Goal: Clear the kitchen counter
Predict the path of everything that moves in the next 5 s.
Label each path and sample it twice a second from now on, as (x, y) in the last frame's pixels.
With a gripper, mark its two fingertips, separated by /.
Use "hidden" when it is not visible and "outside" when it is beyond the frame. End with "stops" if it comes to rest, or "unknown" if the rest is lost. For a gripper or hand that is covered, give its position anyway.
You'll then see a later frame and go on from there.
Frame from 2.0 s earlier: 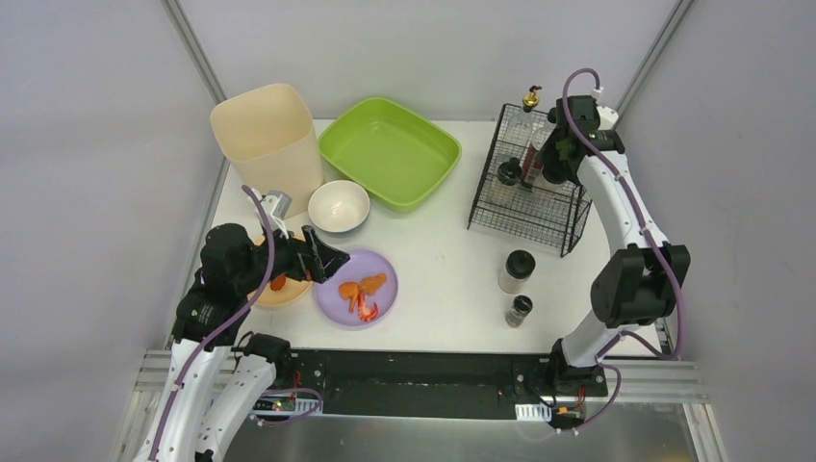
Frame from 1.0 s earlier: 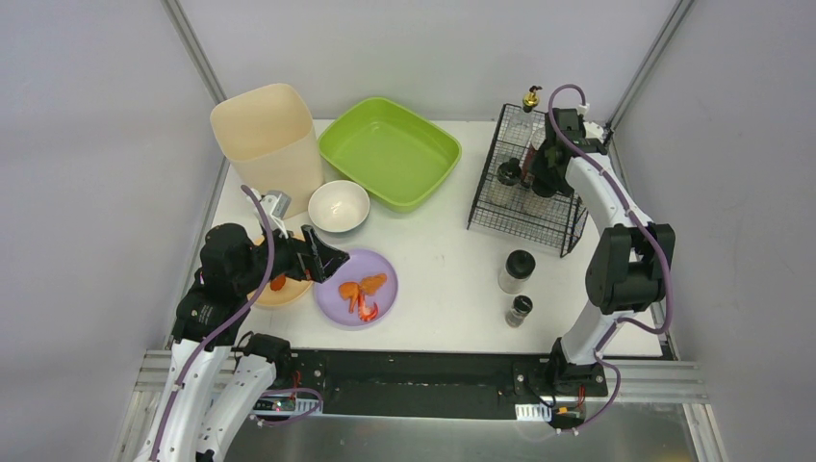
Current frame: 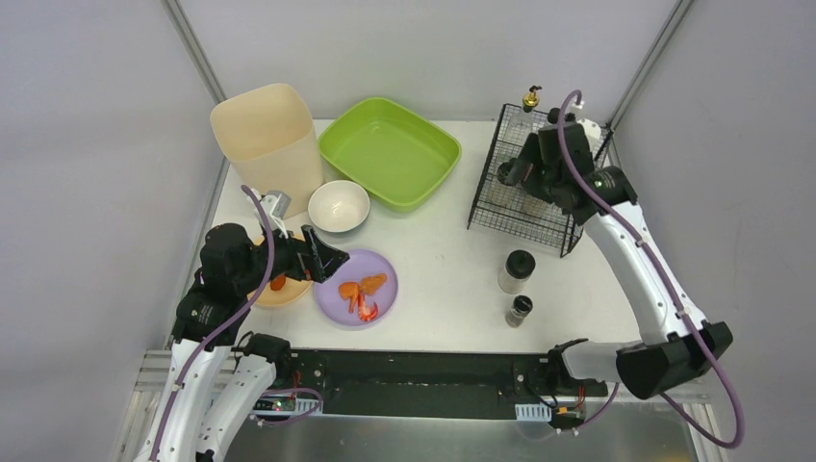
black-lidded jar of white spice: (515, 272) (515, 272) (515, 272) (515, 272) (506, 267) (500, 234) (500, 208) (502, 194) (498, 197) (497, 201) (497, 203)
robot's right gripper: (517, 176)/(552, 192) (500, 237)/(536, 246) (500, 253)/(537, 262) (499, 260)/(533, 270) (500, 259)/(525, 266) (495, 220)/(520, 229) (492, 189)/(518, 197) (497, 180)/(522, 189) (490, 182)/(514, 191) (486, 189)/(509, 197) (487, 192)/(510, 200)

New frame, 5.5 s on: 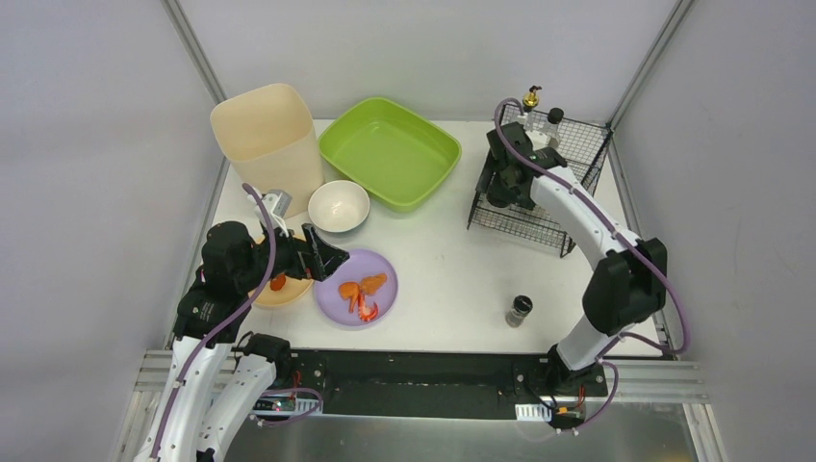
small pepper shaker: (519, 310) (519, 310) (519, 310) (519, 310) (519, 310) (514, 302) (517, 260) (539, 209) (543, 204) (535, 212) (534, 214)
robot's right gripper: (489, 191)/(520, 202) (501, 230)/(536, 241) (506, 280)/(542, 290) (502, 292)/(539, 302) (509, 299)/(536, 308) (512, 300)/(528, 306) (512, 246)/(529, 252) (536, 200)/(552, 208) (542, 191)/(556, 199) (533, 199)/(546, 207) (528, 201)/(548, 213)

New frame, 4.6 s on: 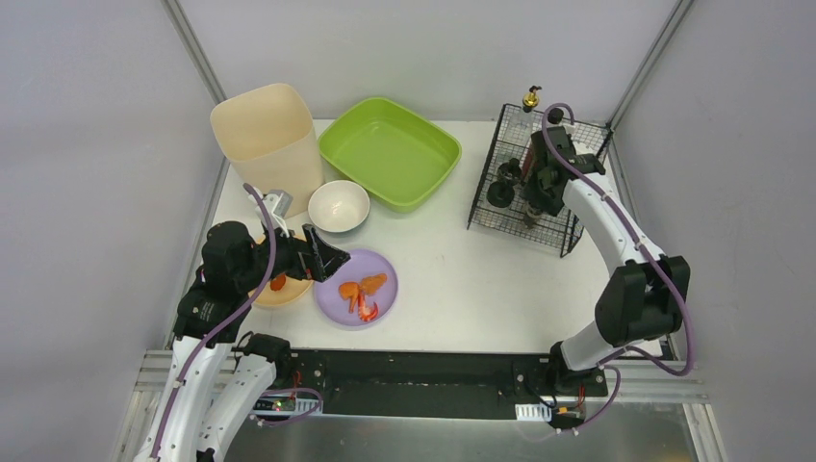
black-lidded jar of beige spice: (539, 197) (539, 197) (539, 197) (539, 197) hidden hidden hidden hidden (547, 171) stops
black-lidded jar of white spice: (496, 205) (496, 205) (496, 205) (496, 205) (496, 197) (497, 187) (497, 177) (499, 175) stops
small pepper shaker: (534, 213) (534, 214) (534, 214) hidden hidden hidden hidden hidden (537, 186) stops
black wire rack: (538, 179) (538, 179) (538, 179) (538, 179) (541, 173) (544, 166) (547, 159) stops
glass jar with black spout cap: (505, 181) (505, 181) (505, 181) (505, 181) (507, 174) (510, 166) (513, 158) stops
clear bottle with gold pourer: (519, 133) (519, 133) (519, 133) (519, 133) (523, 127) (529, 119) (534, 112) stops
black-capped sauce bottle: (542, 148) (542, 148) (542, 148) (542, 148) (546, 143) (550, 136) (555, 130) stops
robot's left gripper: (321, 246)/(349, 252) (321, 246)/(349, 252) (321, 246)/(349, 252) (321, 246)/(349, 252) (321, 246)/(349, 252) (321, 246)/(349, 252) (321, 246)/(349, 252) (321, 246)/(349, 252) (310, 244)/(342, 245) (292, 244)/(328, 237) (250, 253)/(287, 235)
robot's right gripper: (532, 201)/(546, 209) (527, 201)/(548, 214) (527, 198)/(553, 215) (498, 240)/(526, 253) (488, 227)/(514, 241) (496, 218)/(520, 233) (504, 196)/(527, 212) (502, 186)/(525, 203) (446, 201)/(476, 211) (409, 214)/(437, 224) (360, 224)/(386, 233)

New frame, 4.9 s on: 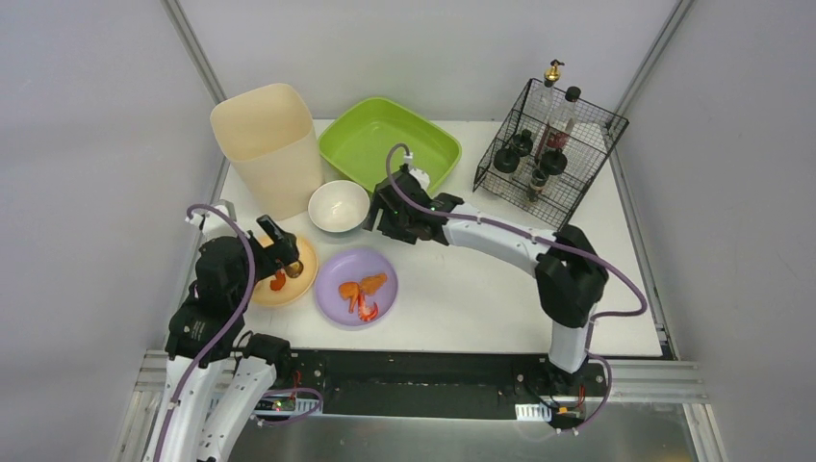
green plastic tub: (389, 153) (389, 153) (389, 153) (389, 153) (389, 153) (390, 154) (401, 157) (411, 167) (423, 187) (437, 210) (451, 226)
robot's right gripper: (365, 225)/(391, 233) (365, 213)/(392, 222) (395, 175)/(423, 175) (393, 206)/(414, 190) (383, 204)/(399, 185) (388, 208)/(393, 202) (389, 206)/(389, 205) (379, 216)/(380, 216) (388, 238)/(388, 237) (409, 268)/(410, 267) (427, 298)/(430, 296)

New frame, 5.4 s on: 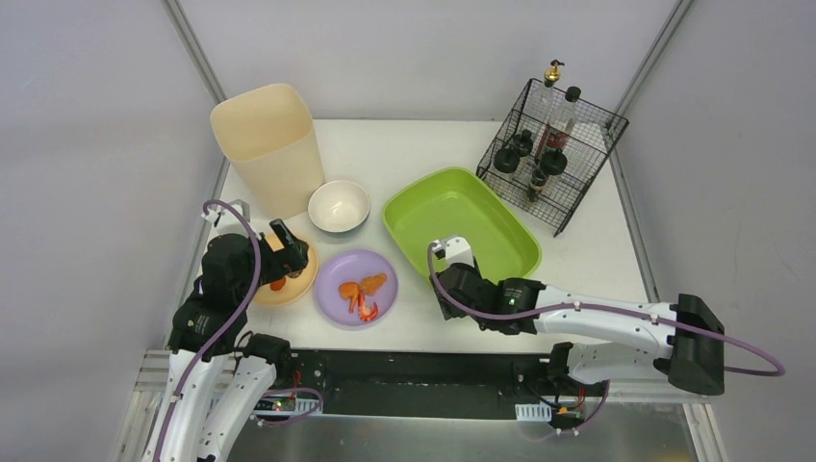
purple plate: (356, 287) (356, 287) (356, 287) (356, 287) (356, 287) (356, 287) (356, 287) (356, 287) (354, 290) (341, 305) (343, 301)
toy chicken wing: (348, 294) (348, 294) (348, 294) (348, 294) (348, 294) (348, 294) (348, 294) (348, 294) (346, 299) (335, 330) (339, 326)
toy fried drumstick: (372, 283) (372, 283) (372, 283) (372, 283) (372, 283) (372, 283) (372, 283) (372, 283) (369, 285) (351, 298) (352, 292)
robot's left gripper: (269, 255)/(305, 243) (273, 256)/(310, 245) (263, 258)/(300, 244) (252, 261)/(290, 245) stops
robot's right gripper: (442, 298)/(461, 288) (404, 254)/(441, 237) (355, 234)/(389, 222) (355, 294)/(386, 288) (370, 307)/(398, 310) (369, 299)/(391, 307) (370, 305)/(392, 311) (372, 307)/(392, 314) (379, 311)/(385, 313) (380, 313)/(380, 313) (384, 304)/(384, 304)

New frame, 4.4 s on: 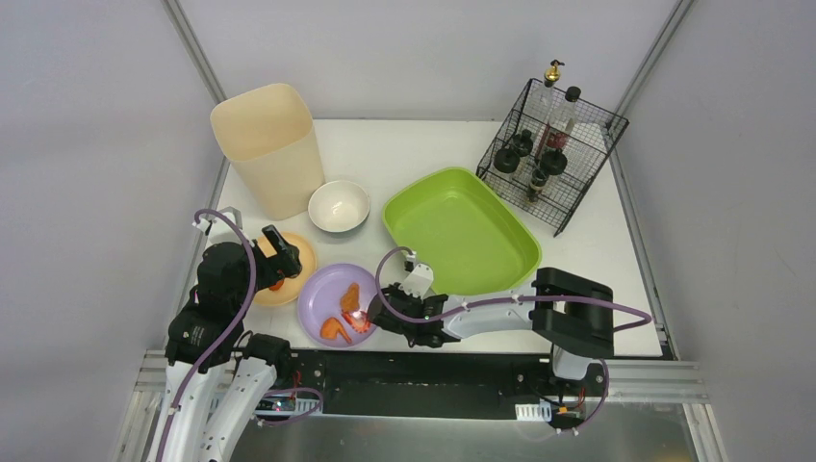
purple plate: (340, 305) (343, 304) (344, 281) (334, 216) (316, 164) (312, 142) (342, 148) (378, 172) (392, 193) (397, 207) (398, 218)
toy chicken wing: (334, 331) (339, 328) (342, 308) (329, 242) (311, 190) (307, 169) (335, 176) (372, 200) (385, 221) (391, 236) (392, 245)
toy fried drumstick: (351, 299) (352, 295) (354, 273) (347, 210) (331, 161) (329, 142) (359, 149) (397, 173) (412, 195) (418, 208) (418, 217)
toy red shrimp: (358, 322) (362, 318) (363, 296) (353, 234) (334, 185) (329, 167) (358, 174) (396, 197) (408, 220) (414, 233) (414, 242)
robot's left gripper: (257, 261)/(295, 247) (257, 261)/(295, 247) (237, 265)/(274, 245) (220, 271)/(256, 247) (221, 271)/(256, 247) (222, 270)/(258, 246) (224, 253)/(261, 228) (233, 228)/(264, 197) (230, 197)/(255, 161) (219, 191)/(232, 152) (234, 175)/(239, 158)
robot's right gripper: (380, 313)/(380, 313) (383, 307)/(383, 307) (385, 285)/(385, 285) (378, 223)/(378, 223) (357, 167)/(357, 167) (358, 150)/(358, 150) (382, 165)/(382, 165) (424, 186)/(424, 186) (436, 209)/(436, 209) (441, 219)/(441, 219) (439, 228)/(439, 228)

